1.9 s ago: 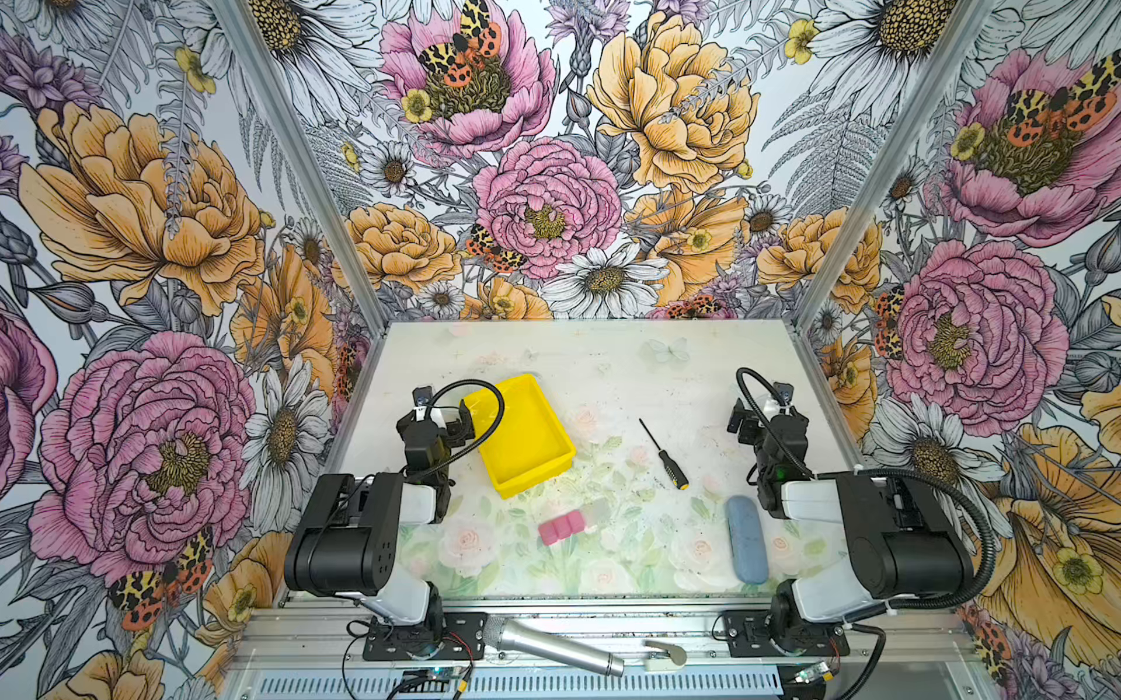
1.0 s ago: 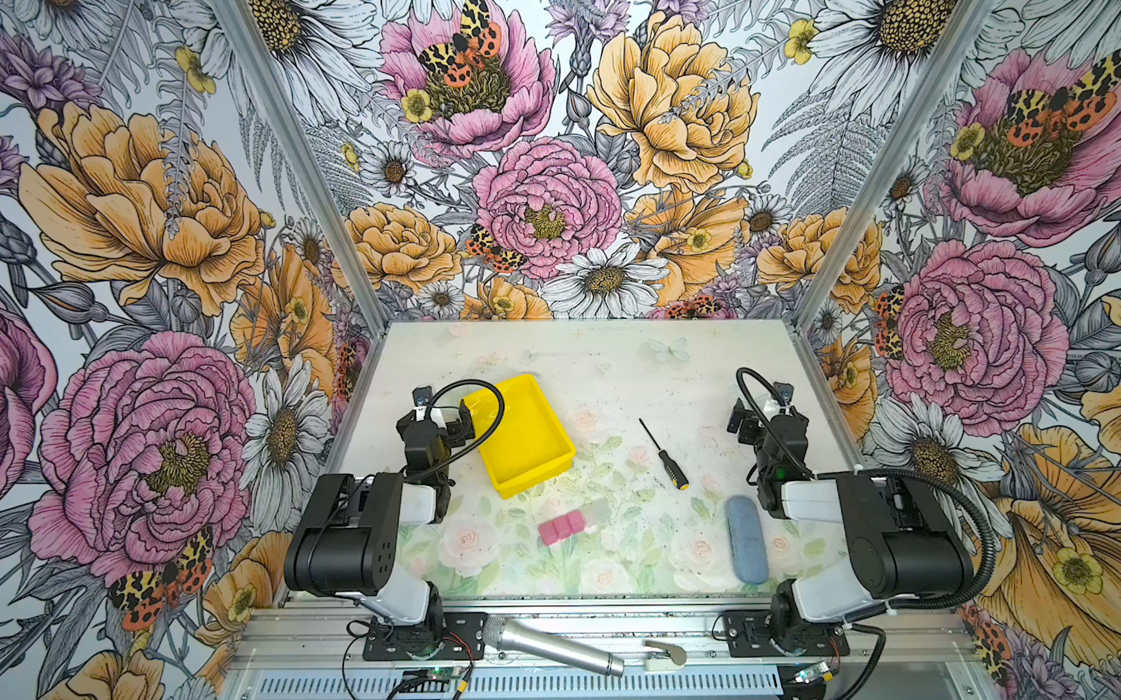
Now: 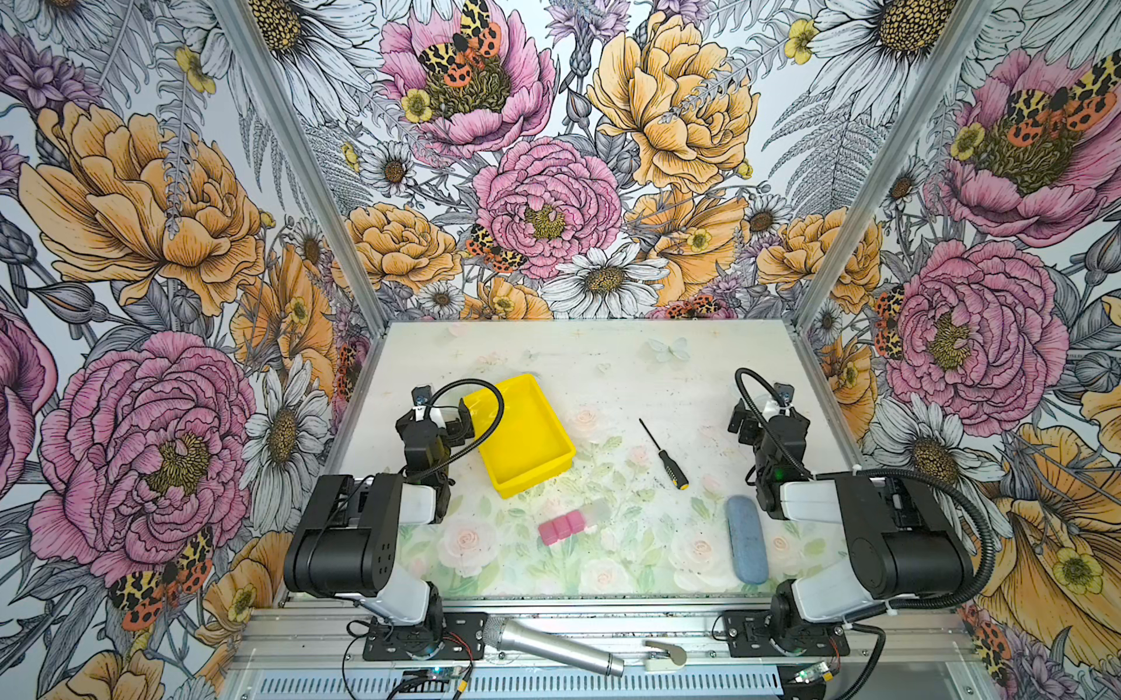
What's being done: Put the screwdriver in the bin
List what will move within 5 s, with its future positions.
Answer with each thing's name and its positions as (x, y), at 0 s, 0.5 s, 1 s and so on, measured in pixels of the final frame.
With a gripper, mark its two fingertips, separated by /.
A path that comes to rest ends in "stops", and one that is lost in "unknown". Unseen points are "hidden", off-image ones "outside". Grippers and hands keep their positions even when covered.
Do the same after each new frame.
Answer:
black screwdriver: (666, 457) (666, 457) (666, 457) (666, 457) (666, 457) (666, 457) (666, 457) (666, 457) (669, 455) (655, 434) (614, 408)
robot's left gripper: (418, 408)/(462, 401) (405, 401)/(452, 392) (412, 387)/(459, 379) (450, 392)/(496, 385) (483, 413)/(525, 402) (504, 426)/(546, 416) (510, 431)/(551, 420) (512, 432)/(553, 422) (514, 429)/(556, 418) (524, 425)/(564, 412) (543, 410)/(579, 395)
robot's right gripper: (742, 401)/(788, 410) (749, 398)/(796, 409) (760, 387)/(810, 401) (760, 394)/(811, 412) (712, 424)/(761, 436) (673, 455)/(718, 459) (660, 467)/(693, 468) (663, 471)/(685, 471) (666, 472)/(679, 472) (656, 457)/(666, 456) (613, 426)/(623, 425)

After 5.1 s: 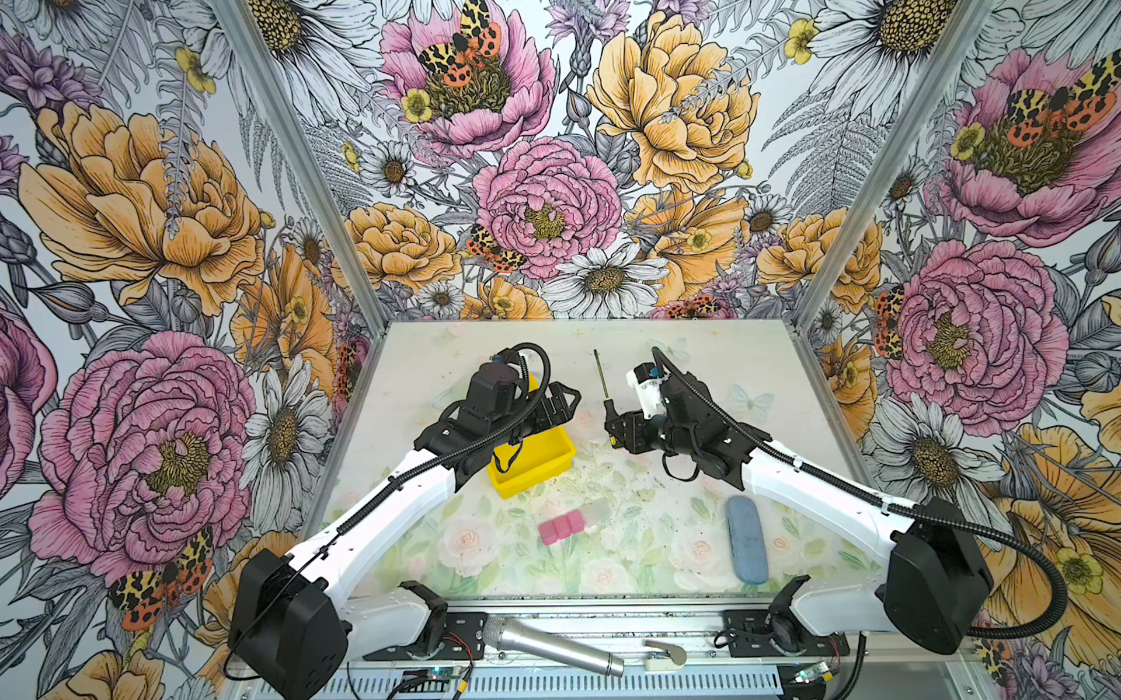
black screwdriver: (608, 404) (580, 404) (573, 404) (565, 406) (561, 406) (549, 408) (509, 411) (523, 418) (524, 429) stops
robot's left gripper: (544, 411)/(579, 396) (549, 411)/(579, 398) (556, 414)/(580, 403) (561, 413)/(577, 406) (566, 411)/(573, 407) (554, 410)/(561, 407) (505, 414)/(512, 409) (518, 418)/(526, 414) (524, 432)/(533, 430) (520, 441)/(529, 439) (507, 441)/(545, 436)
robot's right gripper: (607, 425)/(617, 423) (579, 426)/(587, 425) (572, 425)/(580, 424) (563, 426)/(571, 424) (561, 427)/(570, 426) (555, 425)/(575, 422) (573, 411)/(609, 407) (610, 401)/(649, 399) (620, 403)/(660, 402) (640, 400)/(681, 400) (671, 395)/(715, 400)

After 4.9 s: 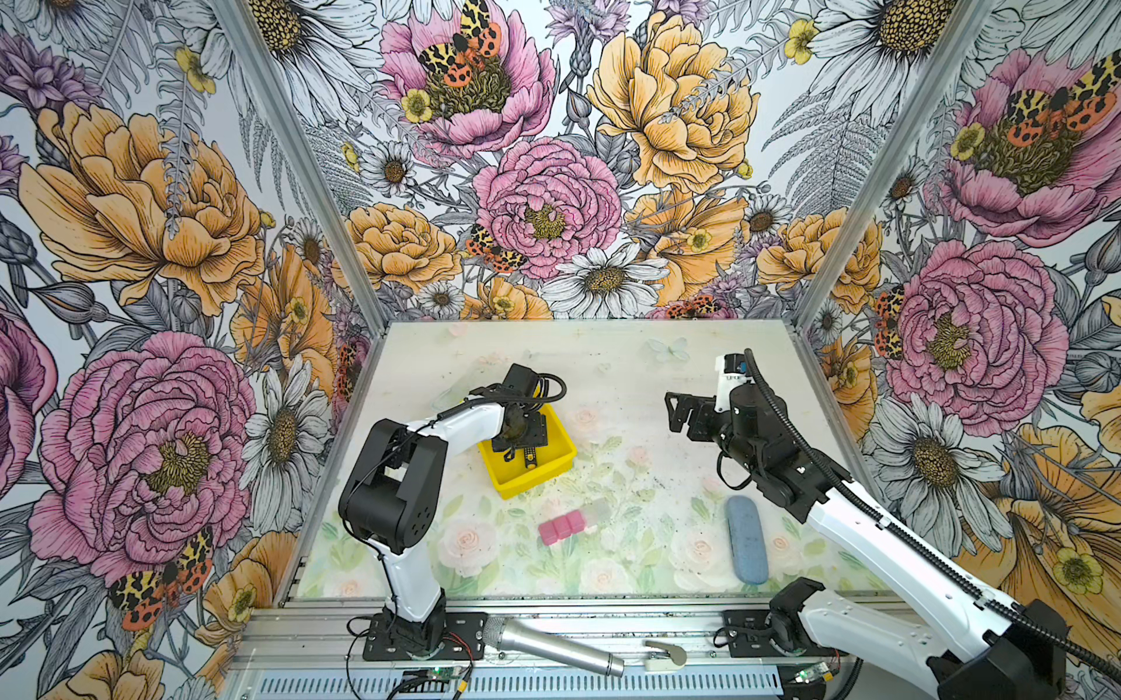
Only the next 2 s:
robot's left gripper: (511, 442)/(542, 438) (496, 421)/(539, 416) (408, 423)/(453, 407) (407, 423)/(452, 412) (417, 411)/(461, 404)
robot's right gripper: (668, 396)/(712, 400) (694, 402)/(742, 410) (754, 437)/(805, 452) (747, 425)/(795, 436) (737, 407)/(782, 414)

